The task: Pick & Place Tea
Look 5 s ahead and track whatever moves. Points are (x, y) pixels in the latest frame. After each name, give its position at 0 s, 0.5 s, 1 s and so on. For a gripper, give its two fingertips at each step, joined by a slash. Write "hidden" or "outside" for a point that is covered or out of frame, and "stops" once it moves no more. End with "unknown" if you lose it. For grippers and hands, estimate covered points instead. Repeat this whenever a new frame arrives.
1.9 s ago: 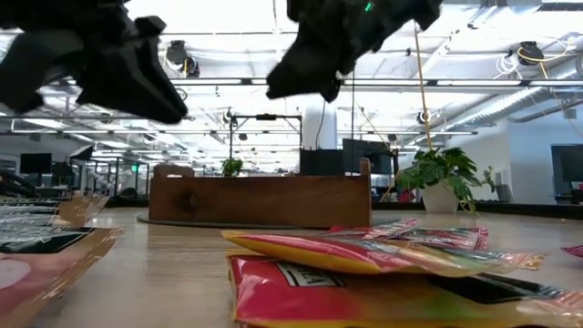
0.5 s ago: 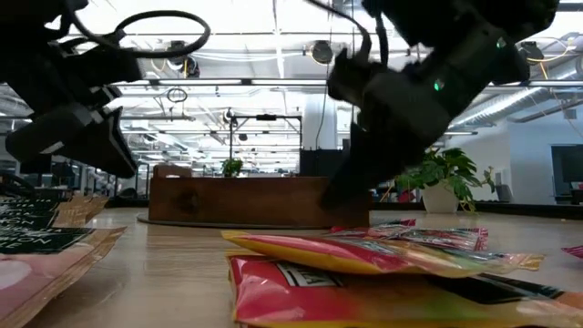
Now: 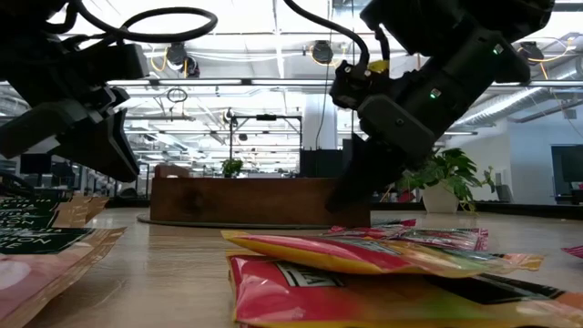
beige tea packet: (36, 216) (36, 216) (36, 216) (36, 216) (36, 216) (42, 217) (67, 220) (93, 221) (126, 222) (147, 168) (166, 101)
beige tea packet: (32, 272) (32, 272) (32, 272) (32, 272) (32, 272) (37, 273) (60, 277) (79, 276) (100, 272) (112, 262) (120, 252)
beige tea packet: (23, 226) (23, 226) (23, 226) (23, 226) (23, 226) (26, 227) (38, 230) (47, 234) (57, 236) (51, 234) (41, 231)
left gripper: (130, 181)/(138, 174) (130, 181)/(138, 174) outside outside outside outside (0, 254)/(1, 241) (8, 270)/(15, 256) (45, 276)/(67, 259) outside outside
right gripper: (330, 210)/(327, 204) (318, 200)/(315, 193) (292, 178)/(292, 172) (267, 157)/(269, 150) (210, 169)/(215, 179) (175, 198)/(179, 248) (172, 183)/(177, 243) (165, 190)/(177, 241) (171, 200)/(163, 228) (186, 149)/(179, 166) (203, 82)/(203, 90)

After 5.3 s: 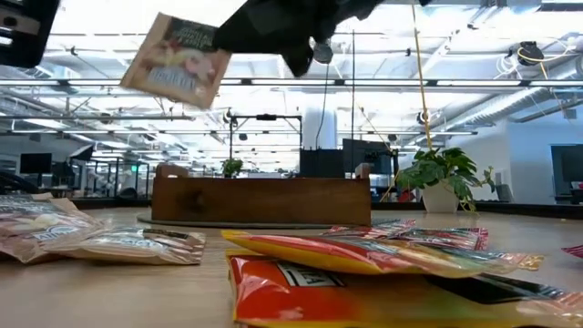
wooden tea box: (261, 199) (261, 199) (265, 199) (277, 199) stops
beige tea packet: (177, 60) (211, 144) (214, 166) (217, 173) hidden hidden hidden hidden hidden hidden hidden
right gripper: (213, 42)/(217, 45) (226, 127)/(229, 129) (228, 154)/(230, 156) (235, 162)/(238, 164) (235, 149)/(239, 153) (234, 137)/(239, 142) (221, 100)/(226, 109) (219, 110)/(224, 116) (226, 126)/(230, 131) (226, 149)/(230, 153) (210, 172)/(214, 174)

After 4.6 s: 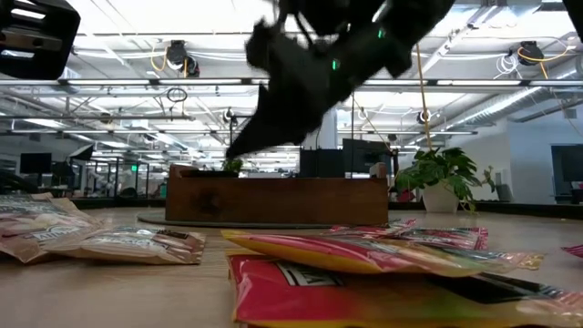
wooden tea box: (277, 199) (277, 199) (283, 199) (286, 199) (286, 199) (286, 199) (287, 199) (291, 199) (290, 199) (287, 199) (283, 199)
left gripper: outside (20, 146)/(32, 137) (9, 151)/(20, 140) (77, 141)/(95, 128) (147, 145)/(164, 134) (182, 166)/(193, 159) (213, 182)/(218, 179) (228, 181)/(234, 179) (238, 178)/(243, 175) (220, 161)/(225, 157) (200, 151)/(205, 148)
right gripper: (226, 154)/(230, 158) (206, 177)/(210, 179) (231, 163)/(234, 166) (252, 158)/(255, 161) (269, 165)/(273, 168) (286, 176)/(290, 178) (298, 185)/(302, 186) (294, 185)/(299, 186) (296, 185)/(301, 186) (288, 184)/(293, 186) (281, 184)/(286, 186)

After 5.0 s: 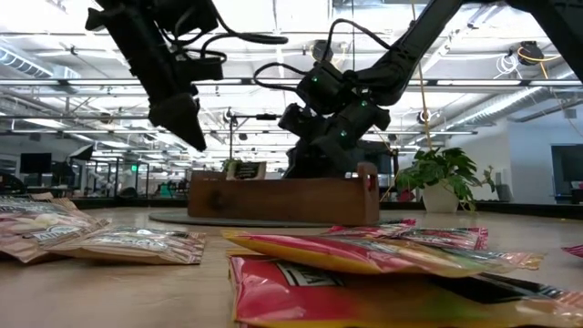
beige tea packet: (242, 185) (231, 183) (231, 183) (231, 183) (231, 183) (230, 183) (228, 183) (228, 183) (228, 183) (228, 183) hidden
left gripper: (200, 151)/(205, 148) (196, 153)/(201, 149) (193, 143)/(200, 138) (188, 136)/(196, 129) (195, 129)/(203, 123) (178, 143)/(186, 136) (185, 138)/(193, 131) (182, 139)/(191, 132) (162, 141)/(175, 137) (155, 147)/(171, 144) (200, 169)/(216, 162)
right gripper: (281, 184)/(286, 186) (271, 182)/(277, 184) (303, 122)/(307, 126) (323, 123)/(325, 125) (314, 176)/(311, 171) (302, 217)/(299, 211) (327, 226)/(323, 220) (337, 209)/(334, 203) (397, 159)/(393, 154) (445, 124)/(440, 120) (440, 150)/(434, 145)

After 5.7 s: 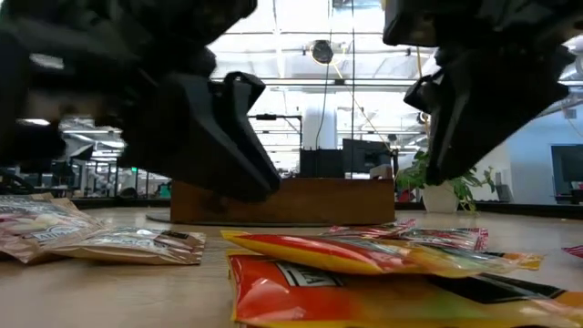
red tea packet: (366, 231) (366, 231) (370, 232) (378, 232) (386, 232) stops
red tea packet: (432, 240) (432, 240) (432, 240) (440, 241) (449, 242) (449, 242) (451, 242) (451, 243) (446, 244) (443, 244) (449, 241)
left gripper: (264, 200)/(279, 187) (266, 222)/(280, 211) (301, 237)/(312, 230) (306, 237)/(316, 229) (312, 237)/(320, 229) (312, 237)/(320, 229) (313, 237)/(321, 228) (314, 237)/(323, 228) (315, 236)/(323, 227) (318, 236)/(326, 227) (331, 238)/(339, 229)
right gripper: (435, 185)/(426, 180) (401, 180)/(394, 175) (404, 221)/(401, 225) (394, 215)/(395, 220) (384, 209)/(390, 214) (429, 167)/(430, 183) (464, 199)/(471, 203) (457, 213)/(467, 219) (430, 209)/(441, 226) (409, 207)/(419, 229) (416, 212)/(410, 225)

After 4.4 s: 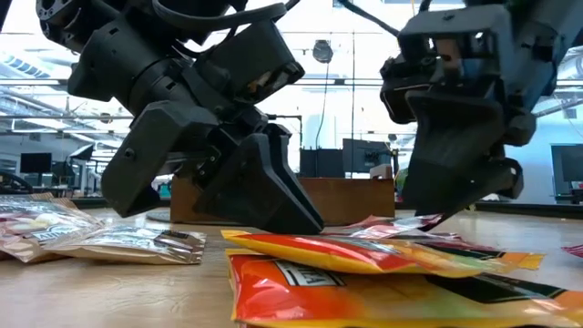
red tea packet: (388, 229) (390, 231) (392, 231) (389, 208) (368, 171) (346, 142) (346, 154) (346, 167) (346, 180) (344, 196) (344, 196)
red tea packet: (442, 244) (446, 241) (458, 241) (490, 244) stops
left gripper: (315, 236)/(323, 227) (330, 238)/(338, 229) (336, 239)/(344, 230) (282, 179)/(293, 170) (260, 176)/(273, 165) (248, 185)/(263, 173) (249, 185)/(264, 173) (250, 185)/(265, 172) (245, 186)/(262, 174) (219, 194)/(242, 181) (150, 51)/(192, 59)
right gripper: (408, 206)/(421, 231) (414, 210)/(410, 225) (421, 223)/(410, 226) (409, 175)/(404, 173) (382, 140)/(378, 137) (357, 118)/(354, 114) (354, 130)/(350, 125) (351, 141)/(346, 136) (346, 140)/(341, 135) (333, 88)/(329, 83) (435, 72)/(406, 86)

